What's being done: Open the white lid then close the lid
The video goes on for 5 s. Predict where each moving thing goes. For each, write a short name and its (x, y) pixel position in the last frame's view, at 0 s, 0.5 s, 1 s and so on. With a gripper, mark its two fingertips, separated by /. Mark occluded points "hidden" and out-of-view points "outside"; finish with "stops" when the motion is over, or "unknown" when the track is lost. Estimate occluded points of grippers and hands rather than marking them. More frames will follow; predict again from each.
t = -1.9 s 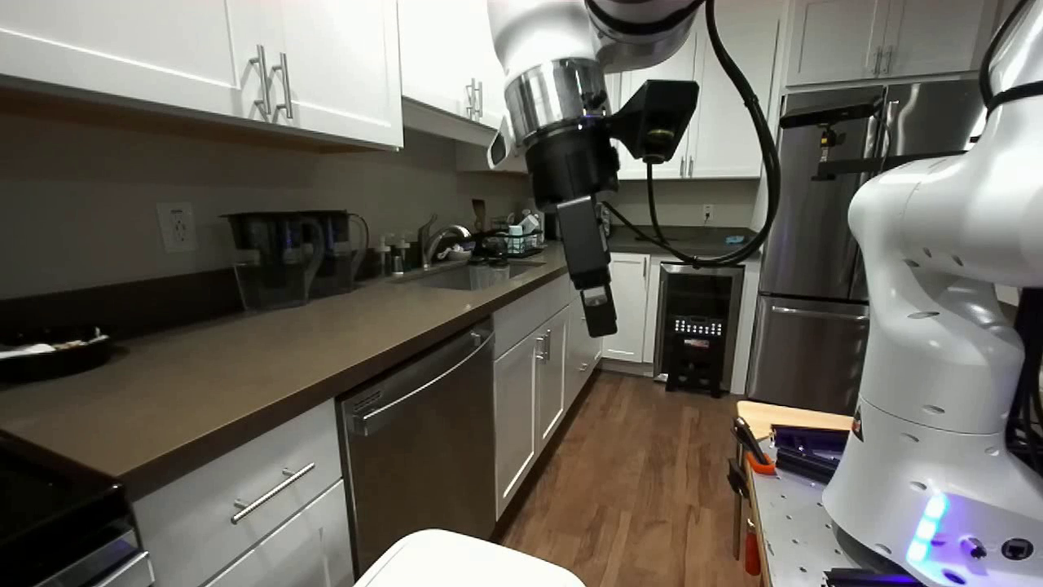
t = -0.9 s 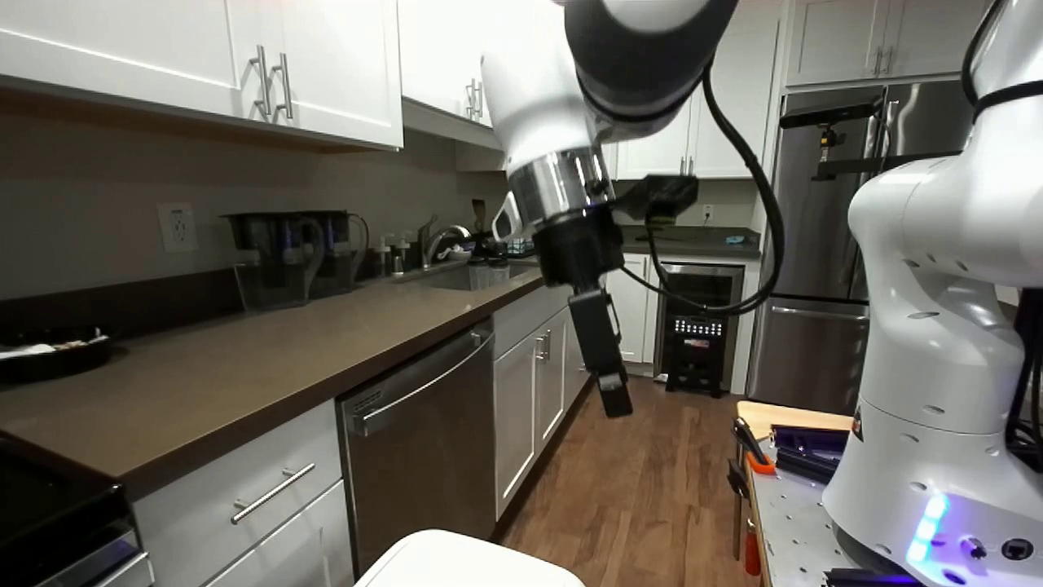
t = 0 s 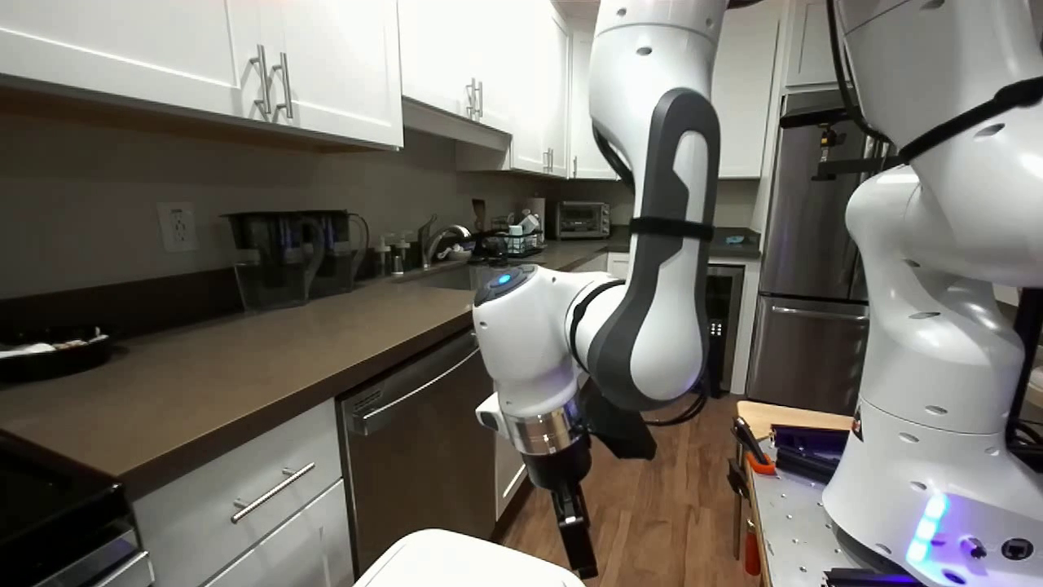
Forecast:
white trash can lid: (460, 584) (460, 584) (460, 584) (460, 584) (460, 584) (461, 582) (461, 576) (419, 553) (370, 527) stops
gripper: (577, 511)/(588, 571) (545, 553)/outside outside outside outside outside outside outside (530, 545)/(530, 549) (512, 534)/(511, 538) (486, 523)/(485, 527)

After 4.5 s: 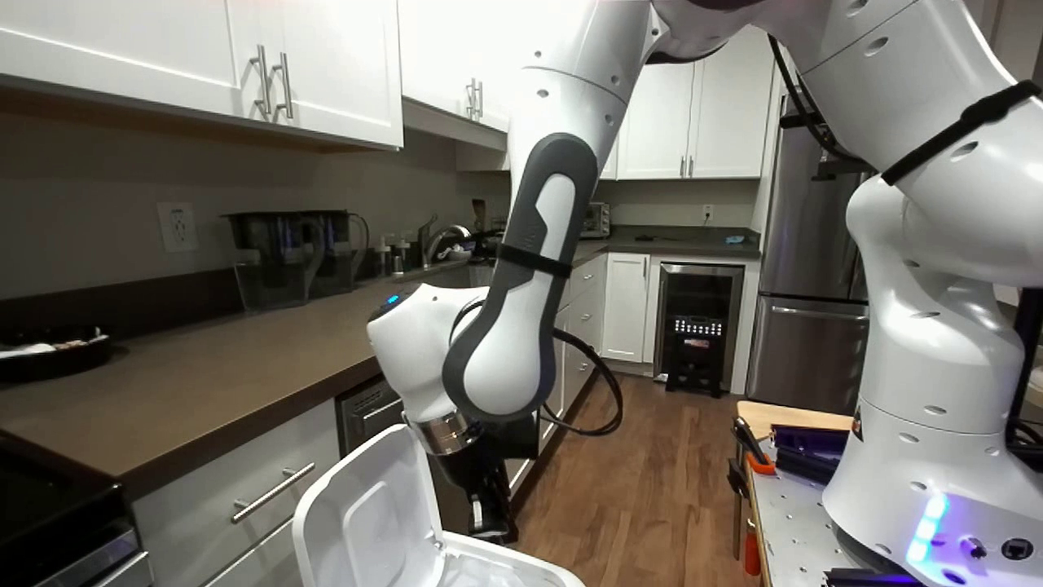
gripper: (512, 534)/(512, 538) (488, 524)/(488, 527) (459, 504)/(459, 507) (433, 493)/(432, 496) (394, 474)/(392, 478) (367, 468)/(365, 471) (346, 460)/(345, 463) (341, 449)/(339, 452) (356, 468)/(354, 471) (351, 468)/(349, 471) (328, 453)/(326, 456)

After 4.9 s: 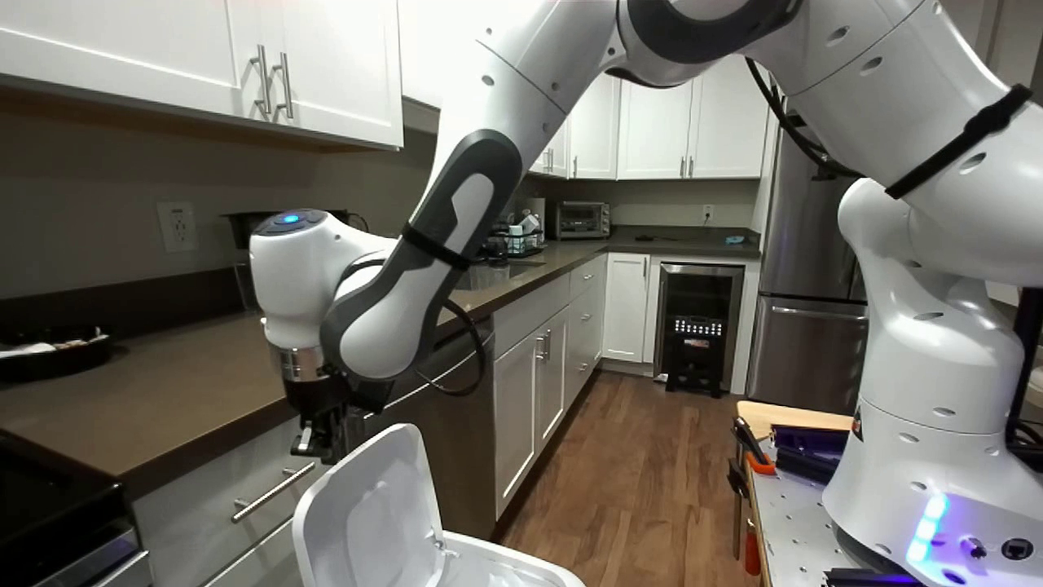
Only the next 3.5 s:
white trash can lid: (370, 527) (372, 527) (375, 527) (417, 535) (445, 549) (455, 573) (460, 584) (460, 584)
gripper: (334, 457)/(332, 460) (328, 447)/(327, 450) (343, 472)/(341, 475) (386, 479)/(385, 482) (480, 538)/(479, 541) outside outside outside

